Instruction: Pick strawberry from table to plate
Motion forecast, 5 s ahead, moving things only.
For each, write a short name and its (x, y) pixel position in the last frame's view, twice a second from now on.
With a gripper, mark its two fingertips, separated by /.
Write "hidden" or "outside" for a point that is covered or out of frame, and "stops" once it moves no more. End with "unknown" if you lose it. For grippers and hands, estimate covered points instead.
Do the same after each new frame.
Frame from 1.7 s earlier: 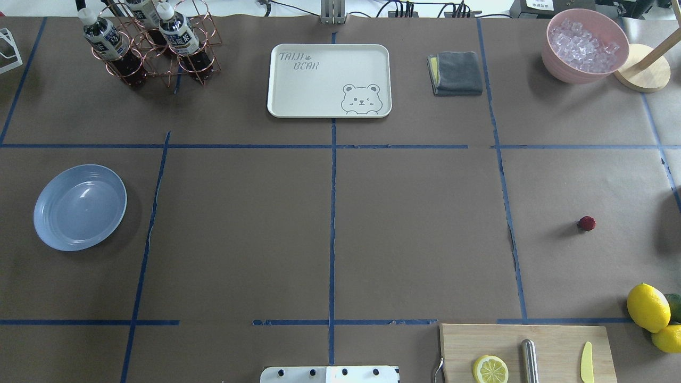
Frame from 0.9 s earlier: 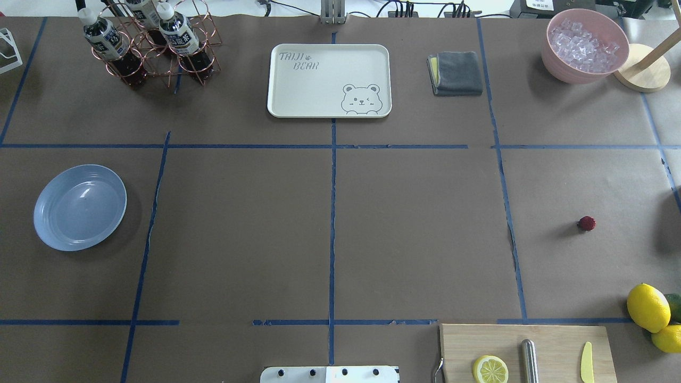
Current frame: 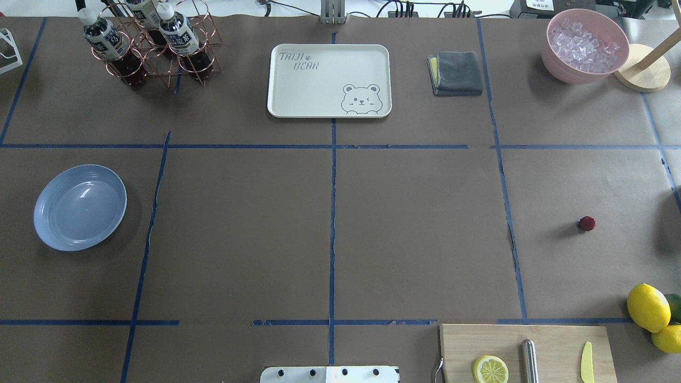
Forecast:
blue plate: (80, 207) (80, 207) (85, 207) (90, 205) (96, 204) (175, 176) (286, 199) (328, 213) (336, 220) stops
robot's left gripper: outside (12, 190)/(40, 196) (28, 196)/(53, 202) (44, 198)/(59, 202) (64, 197)/(65, 197) (129, 178)/(130, 177) (254, 208)/(256, 207) (292, 227)/(294, 227) (294, 230)/(296, 229) (288, 228)/(306, 223) (284, 224)/(312, 216)
robot's right gripper: outside outside outside outside outside outside outside outside outside (646, 180)/(676, 173) (584, 211)/(620, 209)

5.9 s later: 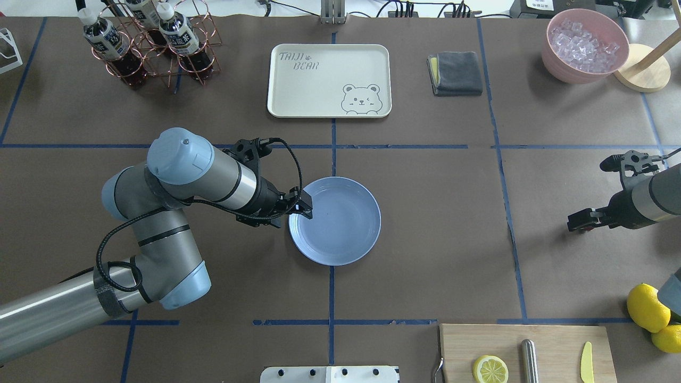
red strawberry: (586, 223) (586, 223) (586, 223) (494, 230) (401, 237) hidden hidden hidden hidden hidden hidden
robot's left gripper: (283, 224)/(311, 216) (282, 224)/(311, 216) (283, 224)/(311, 216) (284, 223)/(313, 215) (278, 224)/(307, 216) (268, 224)/(297, 216) (255, 224)/(284, 216) (254, 224)/(282, 216) (253, 225)/(282, 216) (253, 225)/(282, 217) (245, 224)/(274, 216)
robot's right gripper: (569, 227)/(604, 224) (568, 224)/(599, 221) (576, 223)/(589, 222) (537, 210)/(550, 210) (397, 233)/(411, 235) (329, 241)/(343, 243) (324, 222)/(338, 224) (328, 214)/(341, 217) (330, 215)/(343, 217) (327, 216)/(346, 218) (323, 211)/(363, 219)

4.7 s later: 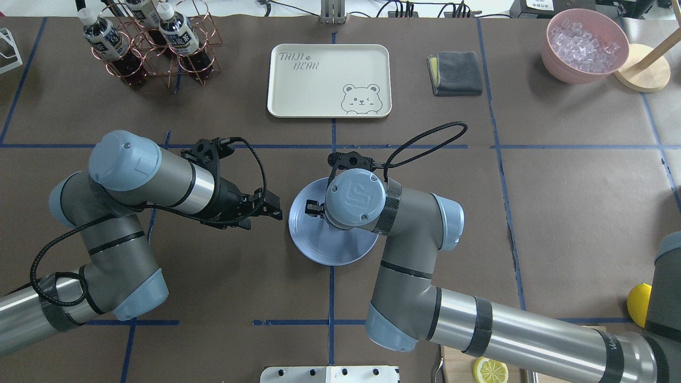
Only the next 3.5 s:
robot's left gripper: (253, 225)/(282, 217) (224, 223)/(253, 217) (121, 205)/(150, 209) outside/(5, 195) outside outside stops
robot's right gripper: (319, 214)/(350, 219) (355, 202)/(396, 211) (511, 193)/(551, 190) (659, 182)/outside outside outside stops

